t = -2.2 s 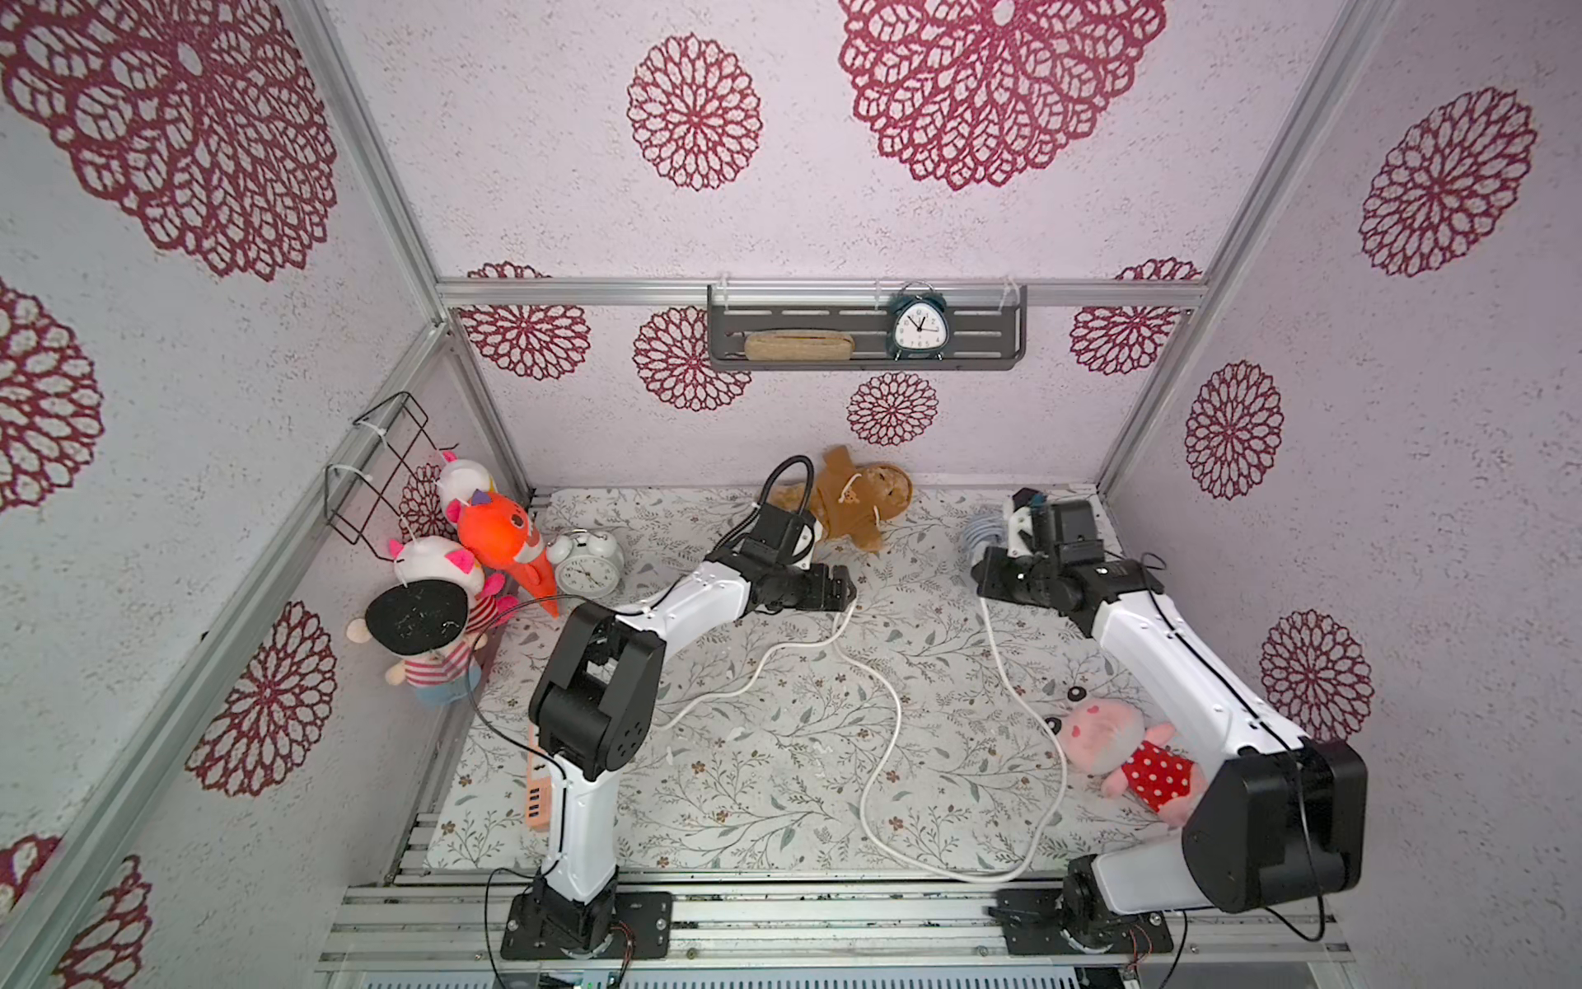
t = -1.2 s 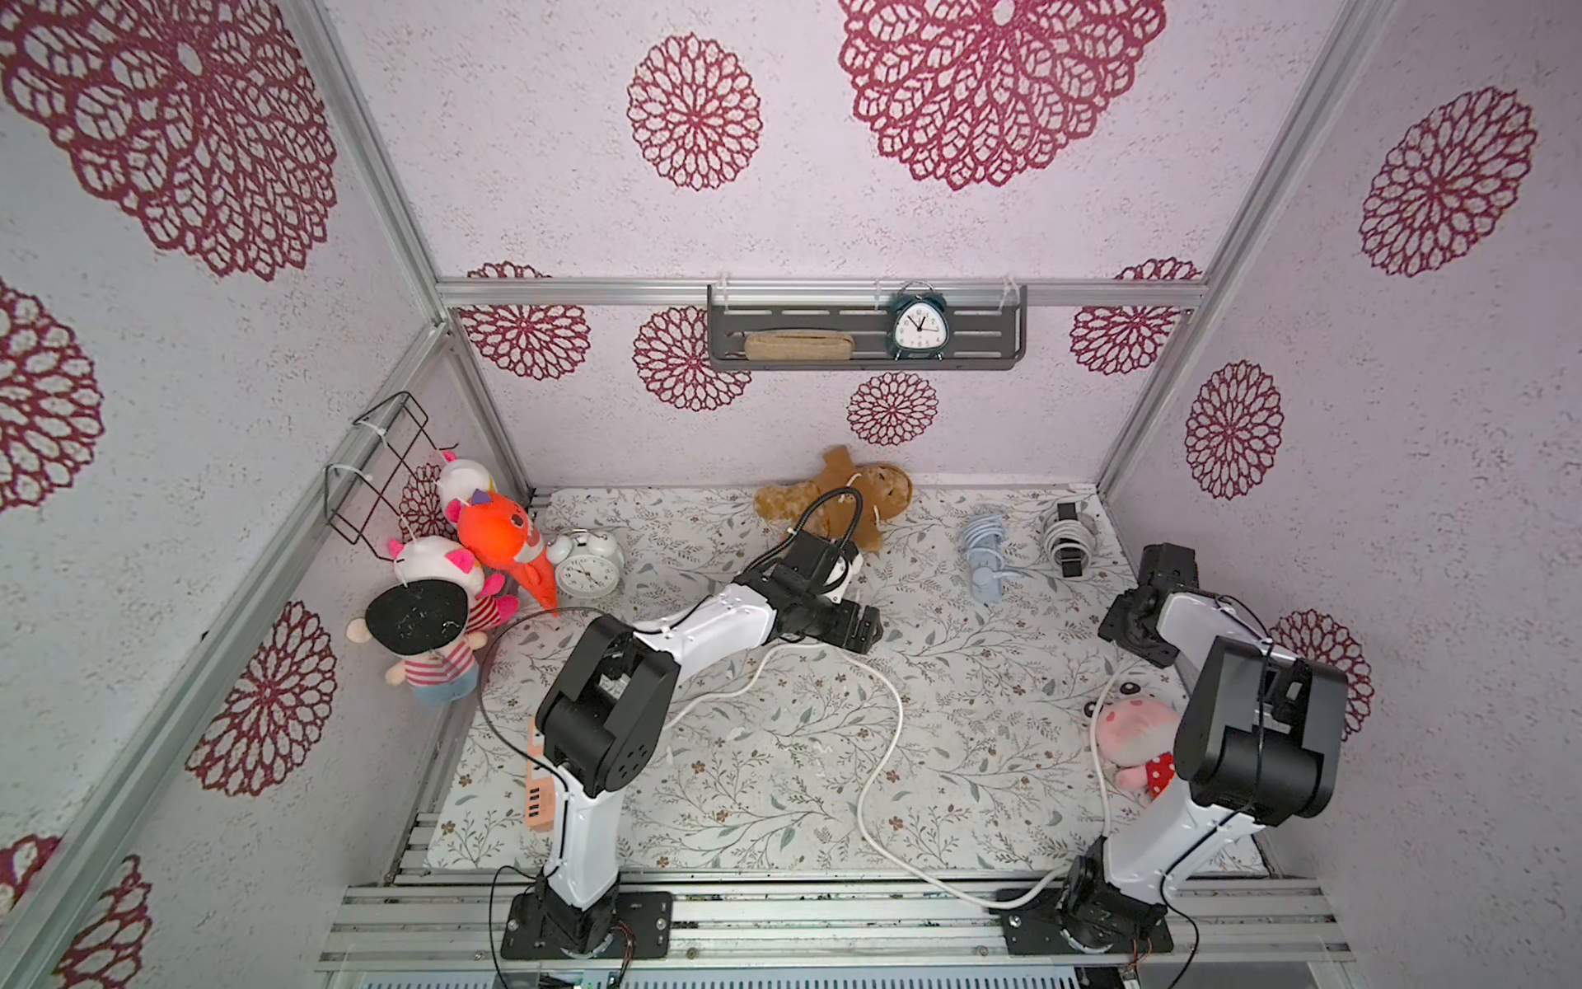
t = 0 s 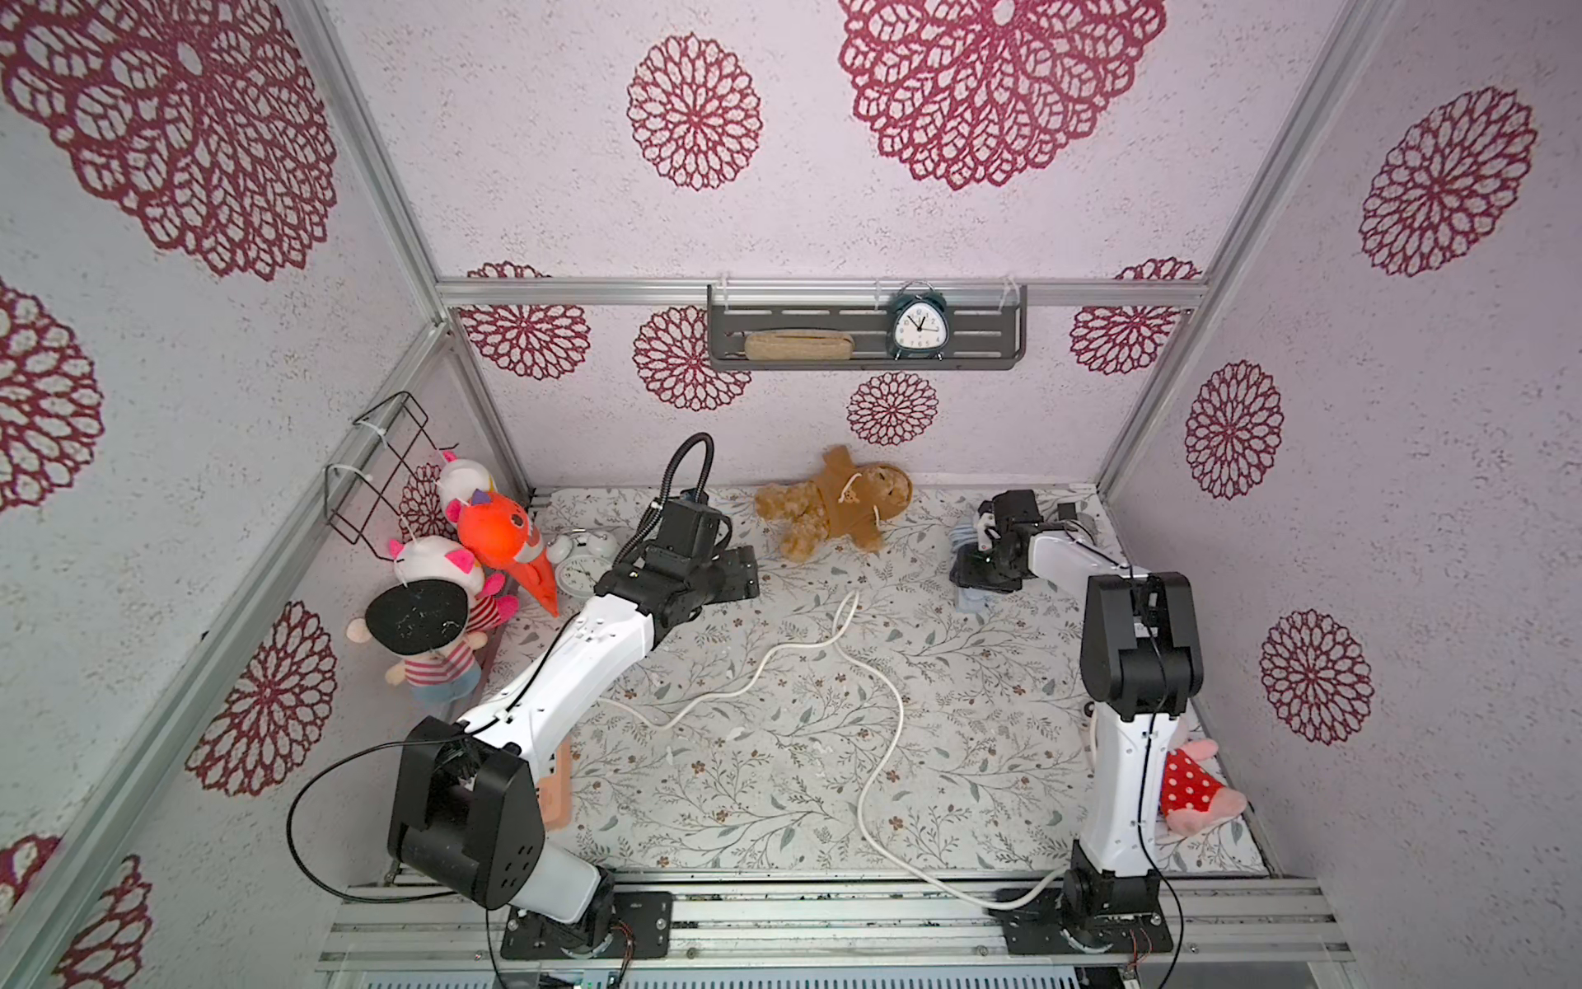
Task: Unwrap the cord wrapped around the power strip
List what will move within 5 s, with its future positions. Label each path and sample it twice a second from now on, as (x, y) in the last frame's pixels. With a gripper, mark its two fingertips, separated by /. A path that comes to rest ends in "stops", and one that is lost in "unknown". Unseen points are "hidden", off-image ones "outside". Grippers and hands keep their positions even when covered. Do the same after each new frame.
light blue power strip with cord: (974, 561) (900, 571) (850, 582) (838, 598) (826, 613) (826, 595) (824, 585) (822, 577) (816, 577) (806, 582) (786, 606)
robot's left gripper: (705, 575)/(755, 567) (732, 572)/(778, 561) (789, 569)/(829, 548) (813, 569)/(842, 549) (799, 570)/(817, 558) (788, 553)/(808, 546) (791, 542)/(810, 537) (788, 538)/(808, 533) (785, 541)/(807, 537) (770, 544)/(796, 541) (748, 560)/(774, 555)
robot's right gripper: (953, 576)/(978, 579) (910, 581)/(930, 576) (858, 616)/(872, 599) (828, 616)/(842, 600) (824, 608)/(854, 588) (860, 582)/(890, 595) (844, 584)/(867, 598) (829, 583)/(848, 596) (829, 590)/(844, 600) (820, 595)/(834, 605) (839, 580)/(852, 589)

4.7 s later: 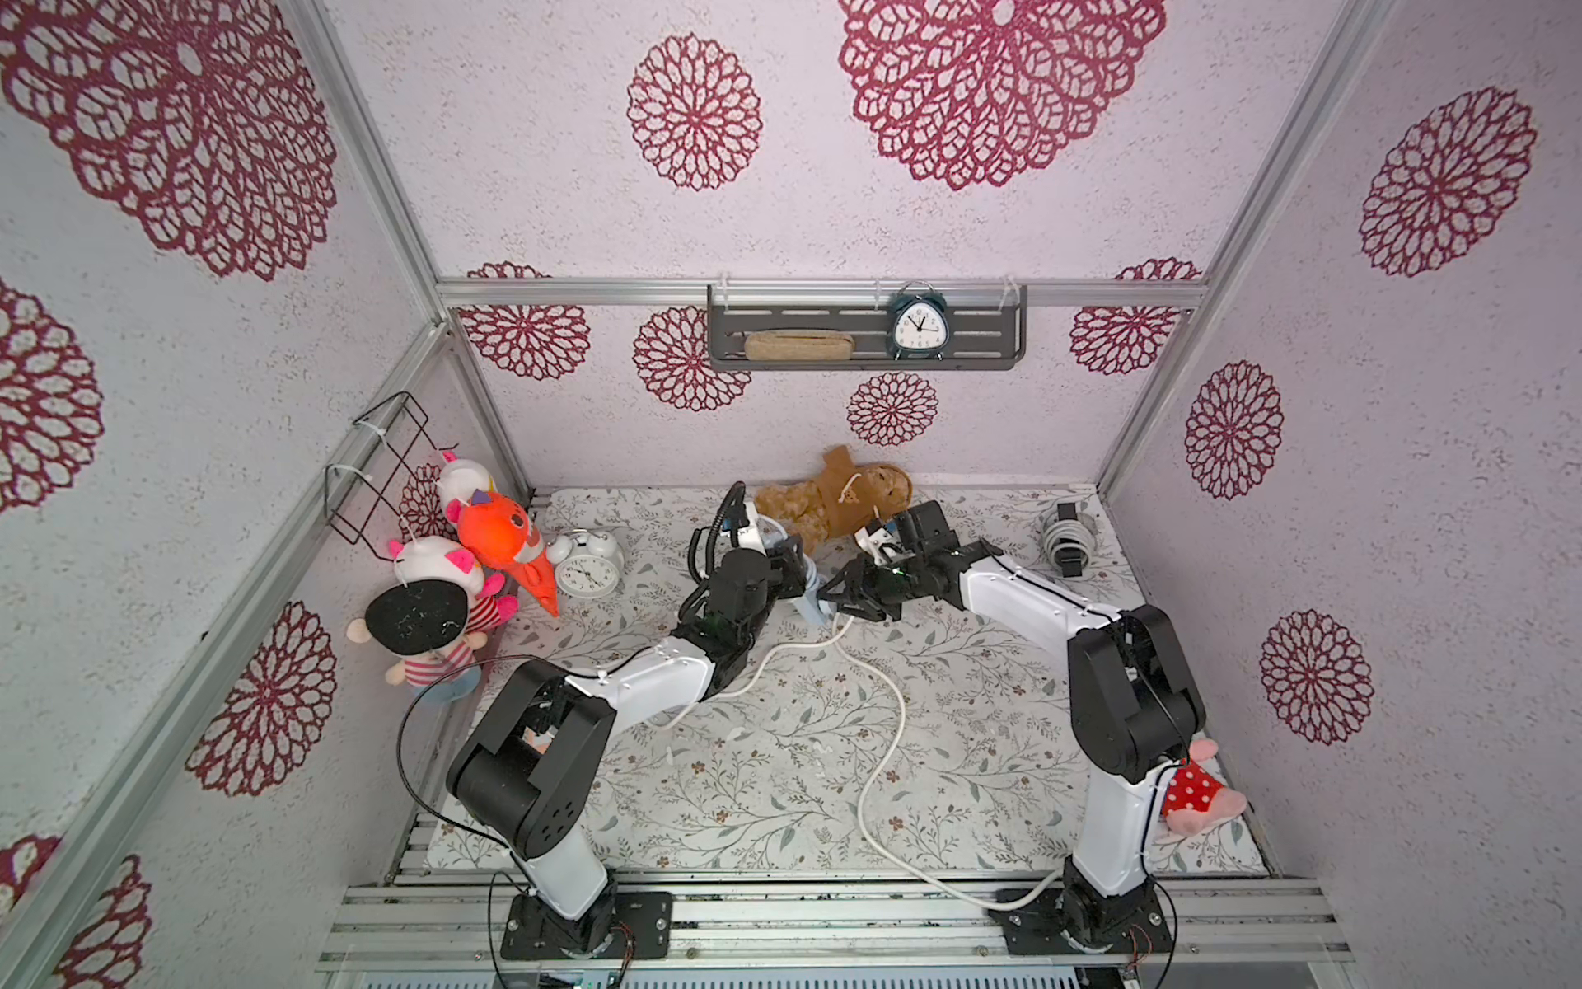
light blue power strip with cord: (801, 584) (783, 608) (792, 582) (795, 562) (798, 542) (799, 537) (799, 539) (790, 553) (771, 548) (723, 558) (732, 548)
robot's left gripper: (769, 543)/(795, 538) (752, 559)/(778, 553) (761, 536)/(778, 525) (750, 531)/(758, 512) (753, 525)/(757, 505) (755, 523)/(757, 502) (755, 525)/(756, 504) (741, 535)/(741, 515) (735, 535)/(732, 515) (675, 551)/(671, 530) (669, 546)/(665, 525)
robot's right gripper: (822, 594)/(835, 604) (847, 573)/(861, 581) (862, 585)/(882, 584) (870, 598)/(892, 583) (814, 607)/(841, 588) (786, 607)/(814, 588) (785, 586)/(788, 584) (828, 572)/(832, 570) (867, 596)/(870, 594) (955, 613)/(958, 613) (968, 626)/(988, 624)

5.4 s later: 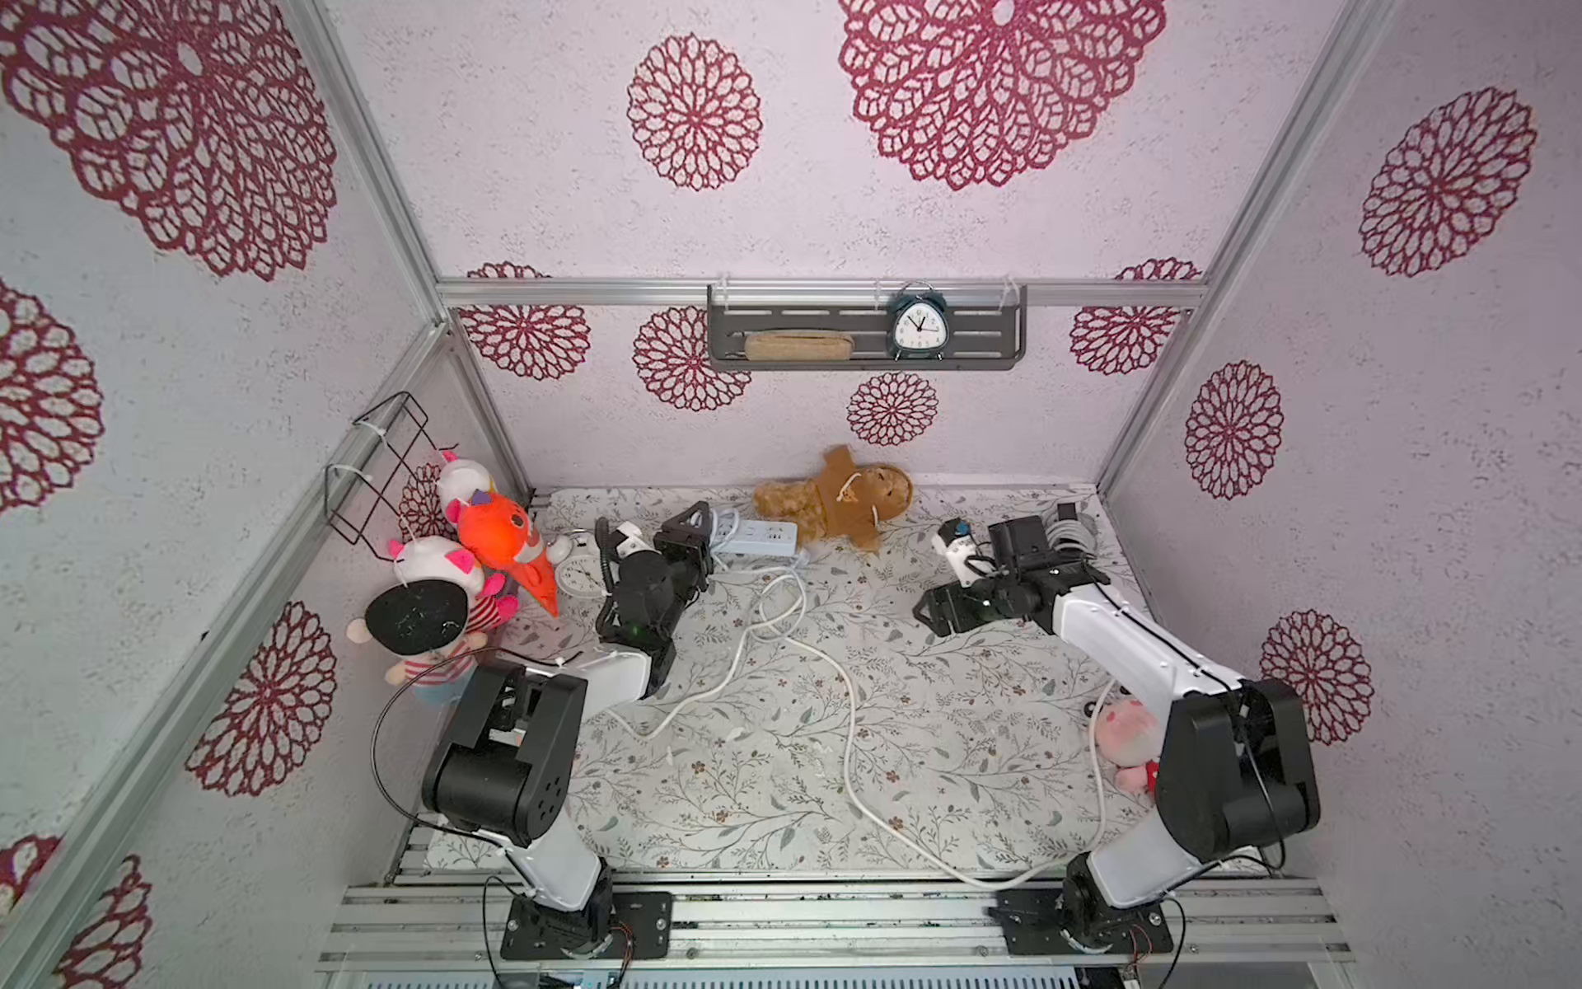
light blue power strip with cord: (751, 534) (774, 522) (774, 519) (770, 517) (766, 514) (764, 513) (762, 513) (765, 517) (772, 523) (778, 520) (786, 534)
robot's left gripper: (706, 524)/(703, 504) (731, 507)/(728, 487) (732, 507)/(729, 487) (727, 511)/(721, 490) (723, 507)/(717, 487) (722, 506)/(715, 486) (719, 508)/(713, 487) (713, 520)/(705, 500) (728, 519)/(720, 499) (736, 509)/(727, 490) (738, 525)/(736, 505)
robot's right gripper: (915, 614)/(954, 600) (810, 598)/(845, 581) (799, 587)/(801, 587) (811, 614)/(814, 613) (786, 604)/(816, 601) (793, 611)/(796, 611) (828, 626)/(831, 625) (842, 614)/(845, 612) (904, 563)/(908, 560) (902, 506)/(906, 502) (945, 510)/(949, 507)

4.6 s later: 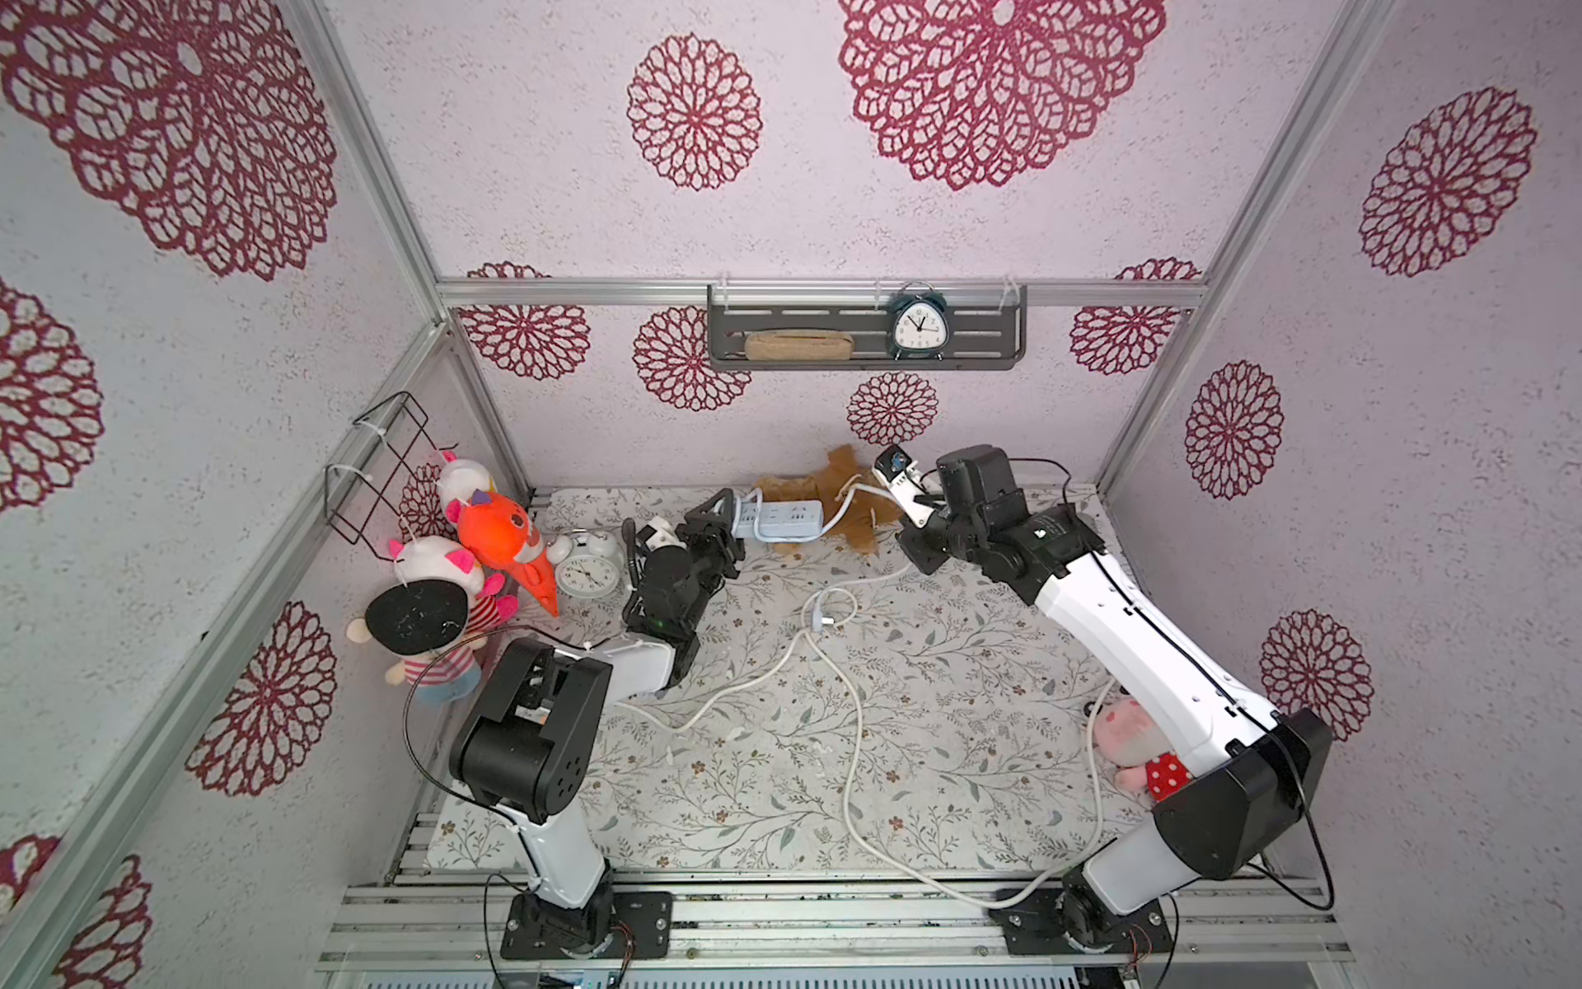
light blue power strip with cord: (779, 519) (788, 538) (768, 547) (764, 545) (793, 538) (807, 546) stops
robot's left gripper: (737, 511)/(728, 491) (743, 525)/(741, 505) (723, 529)/(717, 510) (726, 540)/(722, 520) (755, 508)/(755, 489) (778, 528)/(784, 509) (793, 527)/(800, 509) (760, 538)/(778, 504) (751, 536)/(766, 513) (773, 540)/(782, 522) (780, 536)/(784, 525)
robot's right gripper: (905, 519)/(908, 516) (964, 488)/(968, 485) (993, 565)/(997, 564) (994, 582)/(1002, 579) (898, 579)/(930, 552) (843, 563)/(872, 521) (807, 582)/(828, 552) (815, 582)/(828, 562) stops

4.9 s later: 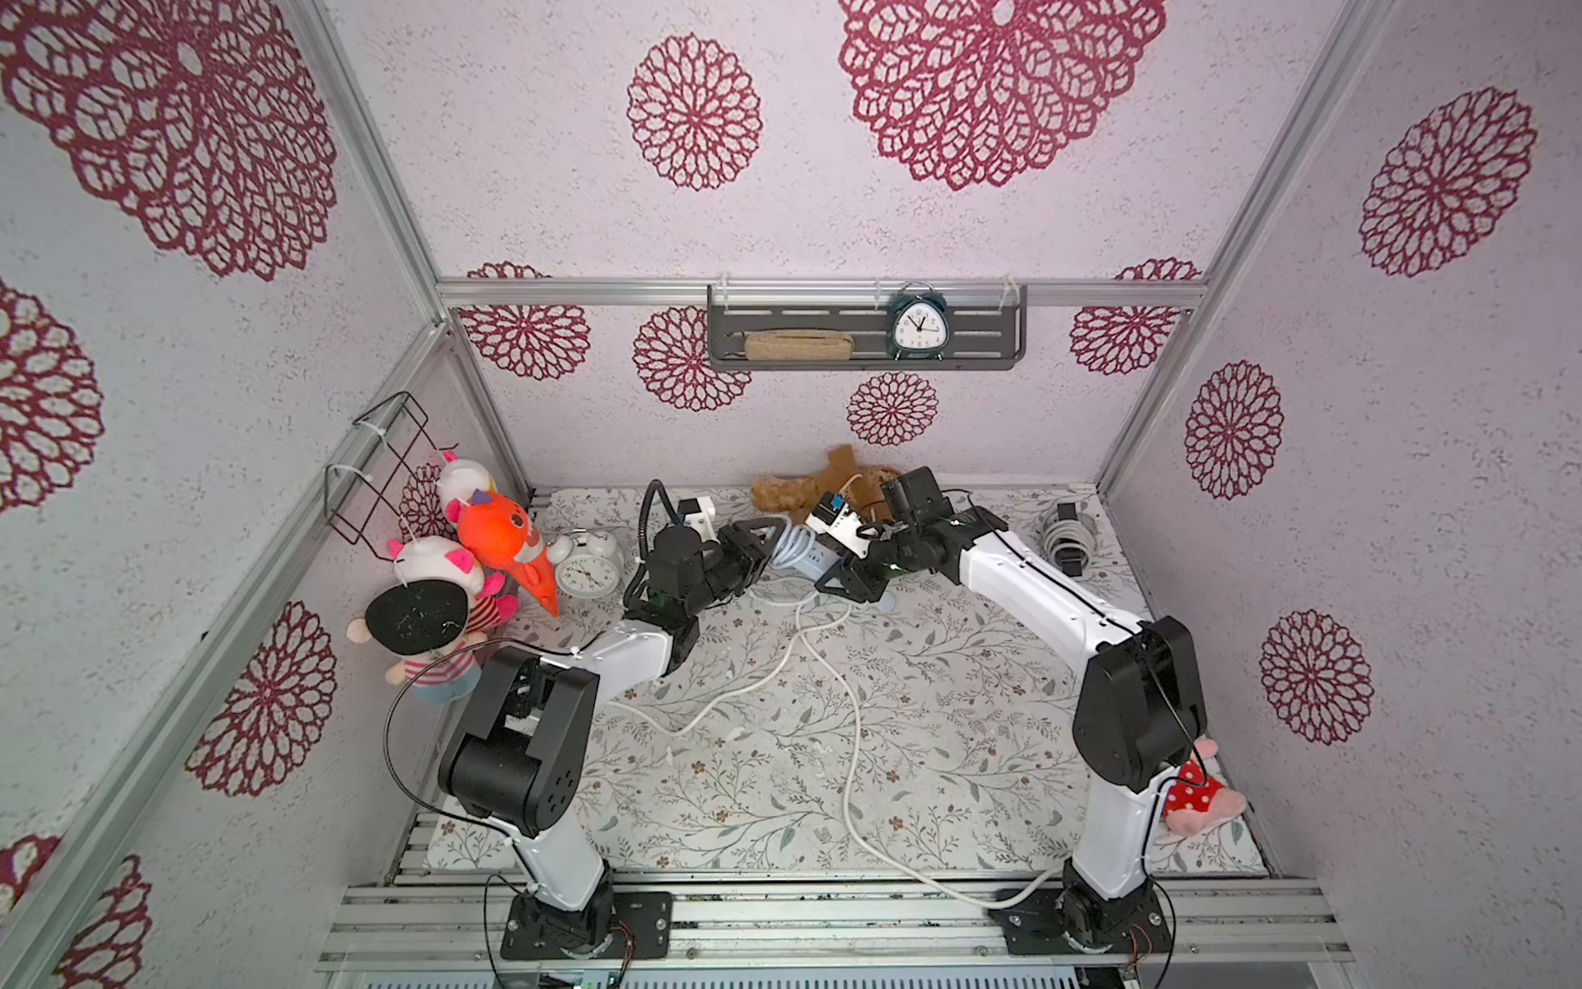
light blue power strip with cord: (808, 554) (815, 549) (816, 531) (825, 521) (836, 508) (849, 492) (831, 493) (798, 498) (765, 503) (758, 521) (743, 536)
robot's left gripper: (779, 537)/(785, 524) (772, 548)/(776, 536) (761, 521)/(761, 509) (778, 512)/(775, 500) (780, 508)/(775, 496) (798, 485)/(792, 472) (809, 487)/(803, 474) (762, 528)/(757, 515) (703, 516)/(698, 504) (692, 515)/(693, 501) (693, 535)/(690, 522)
robot's right gripper: (817, 586)/(829, 567) (855, 566)/(880, 536) (894, 582)/(910, 578) (842, 556)/(861, 553) (829, 543)/(838, 543) (819, 586)/(835, 579) (785, 582)/(800, 573) (854, 566)/(856, 566) (887, 584)/(889, 583) (911, 583)/(913, 581) (949, 579)/(952, 579)

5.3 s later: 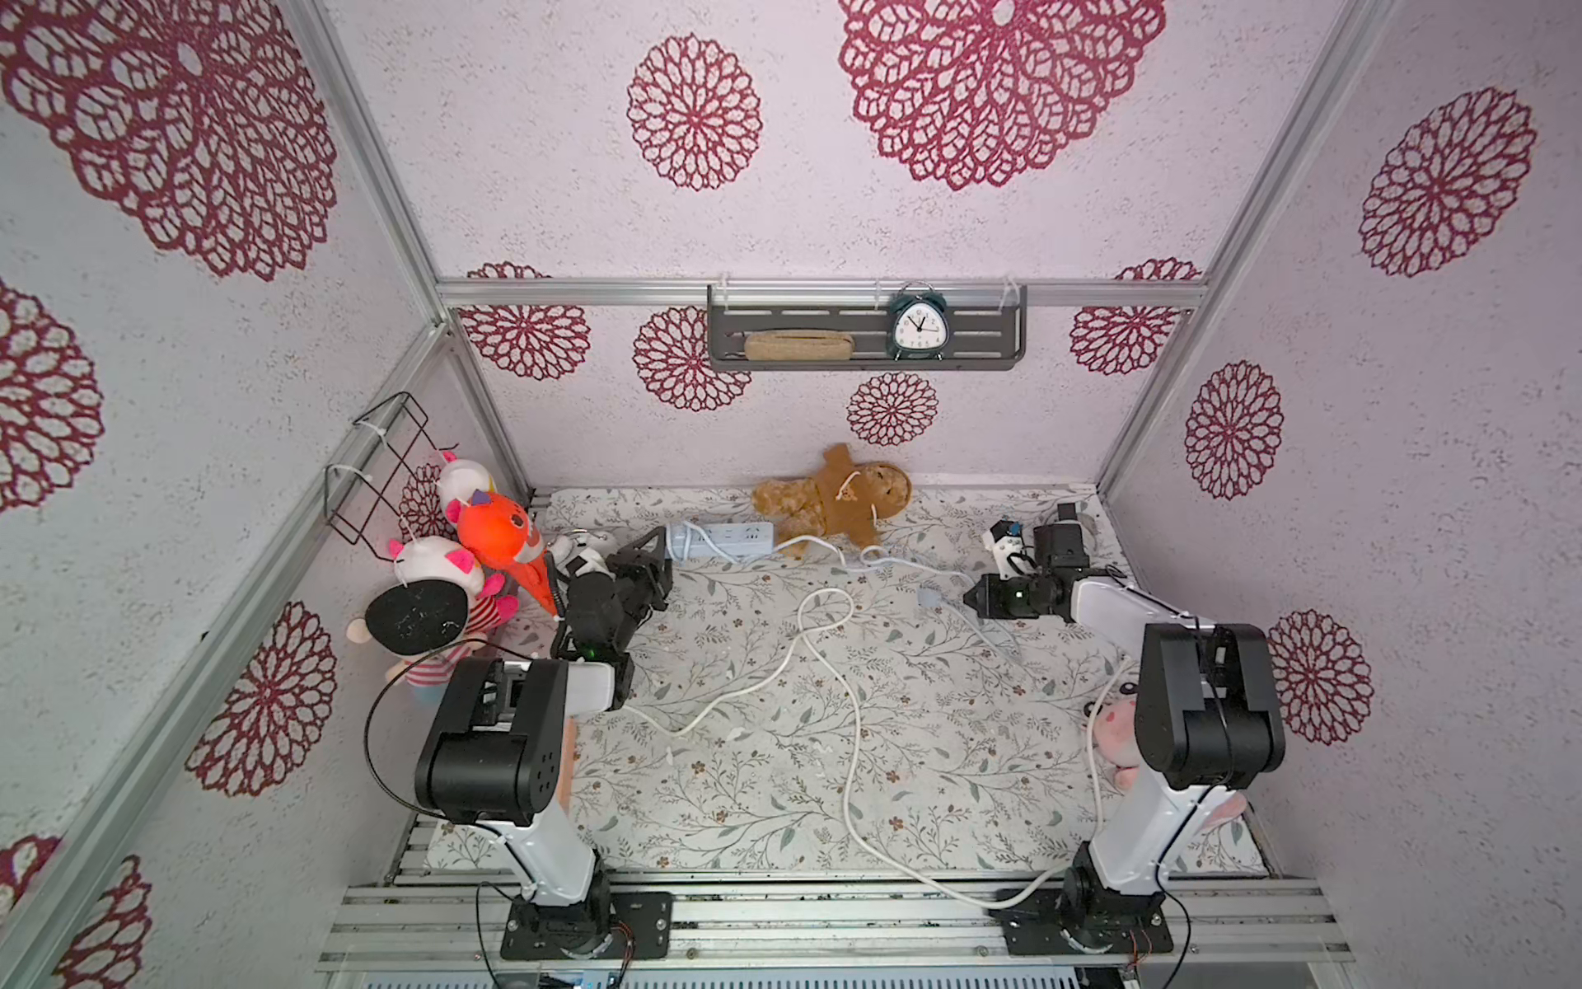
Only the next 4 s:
light blue power strip with cord: (722, 539) (697, 549) (781, 532) (806, 527) (817, 525) (808, 522) (798, 538) (806, 536) (787, 510)
robot's left gripper: (666, 542)/(661, 530) (641, 553)/(637, 540) (722, 520)/(721, 507) (754, 519)/(754, 506) (761, 516)/(759, 503) (752, 515)/(751, 501) (736, 527)/(738, 514) (751, 520)/(752, 507) (742, 491)/(740, 479)
robot's right gripper: (968, 599)/(971, 599) (991, 637)/(995, 638) (947, 606)/(977, 602) (833, 593)/(861, 581) (810, 581)/(834, 581) (817, 596)/(819, 596) (867, 609)/(869, 607) (928, 531)/(931, 530) (926, 595)/(929, 595)

